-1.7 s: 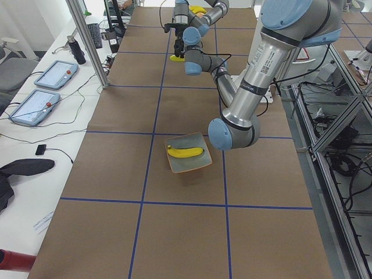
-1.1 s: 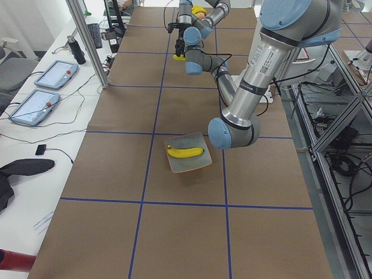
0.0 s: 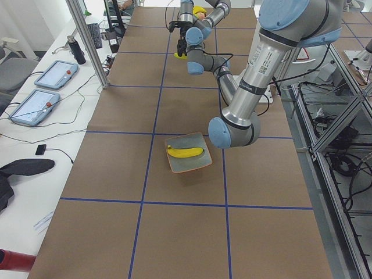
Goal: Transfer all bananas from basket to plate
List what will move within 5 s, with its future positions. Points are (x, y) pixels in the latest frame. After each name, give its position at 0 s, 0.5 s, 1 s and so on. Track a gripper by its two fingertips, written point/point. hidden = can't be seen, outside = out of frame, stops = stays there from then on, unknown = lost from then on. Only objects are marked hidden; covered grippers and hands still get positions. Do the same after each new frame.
slender yellow banana: (188, 56) (187, 69) (185, 82) (184, 97) (184, 116) (185, 135) (187, 142) (189, 143) (188, 145) stops
robot's left gripper: (198, 62)/(199, 54) (198, 61)/(198, 55) (196, 70)/(195, 64) (193, 100)/(191, 95) (191, 126)/(187, 120) (191, 141)/(189, 135) (196, 146)/(194, 141) (197, 148)/(196, 142) (197, 148)/(196, 141) (193, 146)/(191, 133) (187, 134)/(185, 120)
robot's right gripper: (186, 57)/(185, 58) (187, 55)/(185, 58) (187, 49)/(184, 54) (184, 49)/(182, 52) (182, 50)/(181, 52) (182, 50)/(181, 53) (181, 50)/(180, 53) (181, 50)/(180, 53) (180, 50)/(179, 52) (180, 49)/(179, 52) (182, 44)/(182, 45)

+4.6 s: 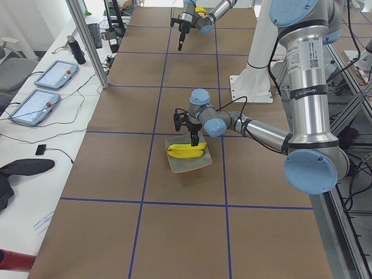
robot's left gripper: (191, 143)/(188, 129) (187, 131)/(185, 117) stops
robot's right gripper: (180, 49)/(180, 51) (183, 41)/(183, 41) (185, 28)/(184, 27) (185, 17)/(183, 14) (189, 12)/(185, 8) (193, 12)/(189, 8) (196, 15)/(190, 11) (196, 14)/(190, 11) (196, 12)/(191, 9) (199, 10)/(195, 7) (200, 11)/(198, 7)

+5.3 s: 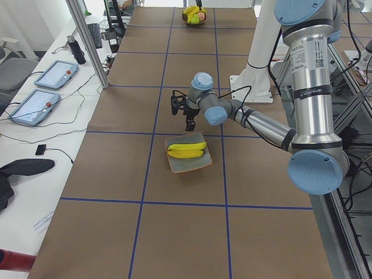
curved yellow banana: (190, 10) (190, 10) (190, 10) (190, 10) (190, 10) (191, 10) (190, 9) (186, 8) (178, 10) (170, 12) (166, 19)
robot's left gripper: (187, 130)/(185, 115) (187, 130)/(185, 115) (187, 130)/(185, 116) (187, 130)/(185, 116) (187, 130)/(185, 115) (187, 129)/(185, 115) (187, 129)/(185, 114) (186, 127)/(185, 112) (183, 117)/(180, 102) (178, 102)/(174, 88) (178, 84)/(172, 70)
robot's right gripper: (201, 12)/(199, 8) (203, 13)/(201, 9) (203, 13)/(201, 10) (203, 13)/(201, 11) (200, 11)/(199, 9) (198, 8)/(197, 6) (198, 7)/(197, 5) (195, 5)/(194, 3) (186, 5)/(186, 4) (177, 10)/(178, 10) (174, 17)/(175, 17)

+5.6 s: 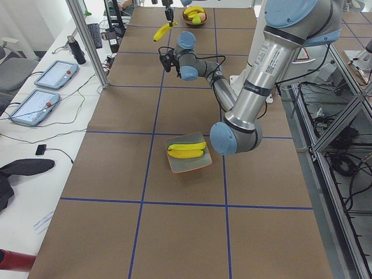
curved yellow banana: (162, 31) (161, 43) (164, 48) (168, 51) (168, 51) (167, 50) (167, 49) (168, 50) (170, 51) (171, 52) (173, 57)
robot's left gripper: (177, 75)/(170, 63) (178, 70)/(170, 57) (179, 61)/(170, 49) (175, 59)/(167, 47) (173, 58)/(164, 46) (175, 58)/(166, 45) (175, 57)/(167, 44) (176, 57)/(168, 45) (176, 57)/(169, 45) (175, 55)/(171, 48) (175, 55)/(171, 49)
robot's right gripper: (172, 32)/(173, 32) (171, 42)/(173, 42) (173, 46)/(176, 46) (179, 49)/(182, 50) (182, 49)/(185, 49) (179, 46)/(183, 48) (179, 46)/(183, 48) (181, 46)/(184, 48) (183, 48)/(186, 50) (183, 47)/(186, 49) (183, 44)/(188, 48)

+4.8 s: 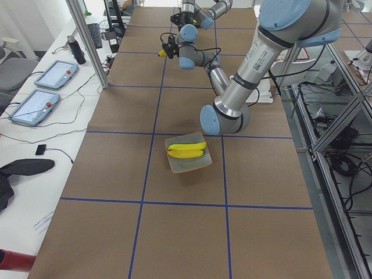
curved yellow banana: (171, 52) (175, 64) (180, 80) (185, 109) (185, 135) (183, 145) (181, 154) (181, 161) (183, 160) (186, 159) (188, 159)
robot's left gripper: (175, 54)/(171, 48) (175, 59)/(171, 53) (183, 81)/(180, 75) (189, 114)/(188, 107) (185, 148)/(185, 140) (183, 165)/(183, 157) (182, 168)/(181, 160) (185, 165)/(184, 157) (187, 161)/(187, 154) (189, 162)/(188, 155) (190, 164)/(189, 154)
robot's right gripper: (183, 47)/(187, 49) (183, 38)/(190, 43) (179, 36)/(185, 39) (177, 38)/(181, 40) (176, 36)/(180, 37) (176, 32)/(179, 33) stops

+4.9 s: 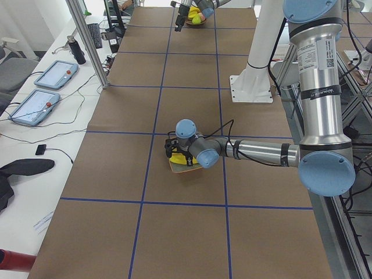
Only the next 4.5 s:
robot's left gripper: (190, 163)/(189, 155) (190, 165)/(189, 149) (187, 150)/(187, 134) (184, 143)/(185, 127) (182, 141)/(183, 125) (181, 140)/(183, 124) stops
robot's right gripper: (176, 33)/(179, 33) (176, 33)/(179, 33) (176, 29)/(179, 29) (178, 19)/(179, 18) (183, 11)/(183, 8) (195, 9)/(194, 4) (200, 12)/(199, 7) stops

